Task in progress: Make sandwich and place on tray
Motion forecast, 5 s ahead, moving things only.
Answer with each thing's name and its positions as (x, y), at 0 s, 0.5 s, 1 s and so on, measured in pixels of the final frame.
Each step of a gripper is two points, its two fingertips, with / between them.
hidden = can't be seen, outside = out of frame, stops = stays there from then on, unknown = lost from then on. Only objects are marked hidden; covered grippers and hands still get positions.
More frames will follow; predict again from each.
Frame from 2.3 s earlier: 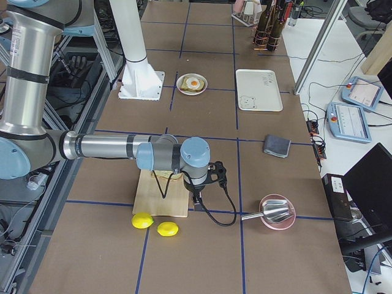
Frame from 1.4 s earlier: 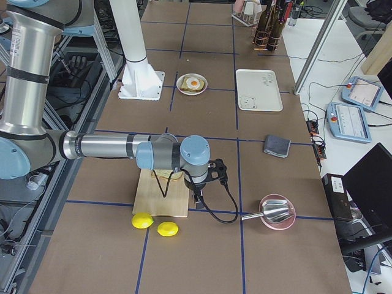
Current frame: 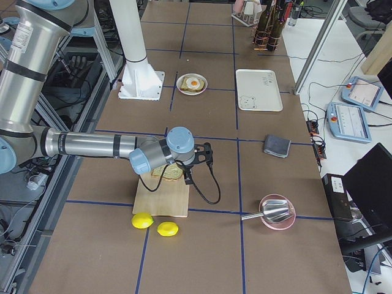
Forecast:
plain bread slice: (167, 171) (167, 171) (167, 171) (167, 171) (167, 171) (167, 169) (166, 165) (171, 147) (180, 120) (188, 93) (189, 83)
robot's right gripper: (187, 160)/(189, 179) (180, 161)/(180, 179) (176, 165)/(175, 181) (172, 171)/(172, 185) (172, 170)/(172, 182) (172, 174)/(172, 177) (171, 170)/(171, 172) (175, 153)/(175, 154) (192, 122)/(192, 123) (196, 95)/(196, 96) (191, 83)/(191, 83)

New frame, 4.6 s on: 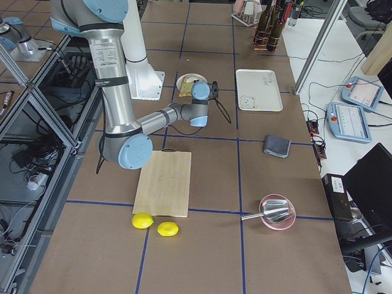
plain bread slice: (189, 89) (189, 82) (191, 79) (194, 79) stops
robot's left gripper: outside/(214, 1) outside/(214, 1) outside/(214, 1) outside/(214, 1) outside/(214, 1) outside/(216, 0) outside outside (228, 10)/(222, 13) (218, 31)/(215, 33) (211, 52)/(210, 55)
robot's right gripper: (196, 92)/(196, 93) (191, 82)/(191, 83) (191, 82)/(191, 83) (197, 82)/(197, 83) (201, 80)/(200, 89) (210, 85)/(209, 99) (215, 108)/(217, 122) (211, 140)/(216, 156) (198, 162)/(203, 181) (189, 172)/(193, 191) (183, 179)/(186, 200)

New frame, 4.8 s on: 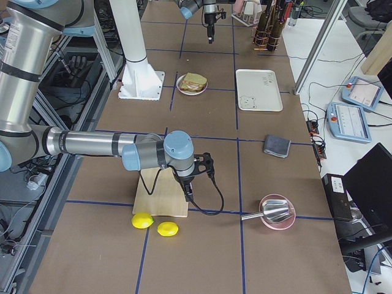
plain bread slice: (194, 79) (194, 79) (194, 79) (195, 79) (197, 79) (200, 79) (211, 74) (231, 70) (254, 75) (261, 79) (262, 81)
white round plate: (192, 84) (192, 84) (192, 84) (192, 84) (194, 84) (195, 84) (205, 79) (226, 75) (248, 81) (256, 85) (257, 87)
bread slice with fried egg: (192, 85) (192, 85) (192, 85) (193, 85) (195, 85) (196, 85) (206, 80) (227, 75) (249, 81) (256, 85) (257, 87)
robot's left gripper: (213, 46)/(211, 48) (207, 63)/(206, 65) (200, 72)/(200, 74) (198, 75)/(197, 77) (197, 77)/(196, 78) (196, 78)/(196, 78) (204, 72)/(204, 72) (225, 66)/(225, 66) (248, 71)/(249, 71) (255, 77)/(256, 77) (256, 77)/(257, 79)
robot's right gripper: (185, 177)/(189, 197) (180, 183)/(181, 205) (179, 183)/(180, 205) (180, 183)/(181, 205) (180, 183)/(181, 205) (180, 183)/(181, 205) (180, 183)/(181, 205) (181, 183)/(182, 205) stops

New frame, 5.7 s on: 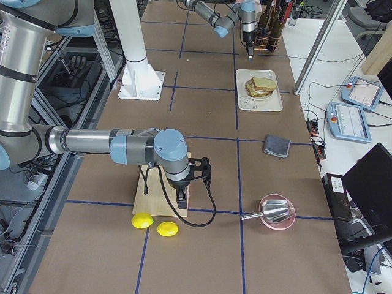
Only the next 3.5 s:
robot's left gripper: (250, 59)/(252, 63) (242, 33)/(239, 38) (233, 12)/(229, 17) (221, 4)/(217, 9) (214, 2)/(210, 6) outside/(210, 2) stops
robot's right gripper: (183, 182)/(185, 204) (184, 182)/(185, 204) (189, 176)/(191, 198) (193, 171)/(196, 192) stops

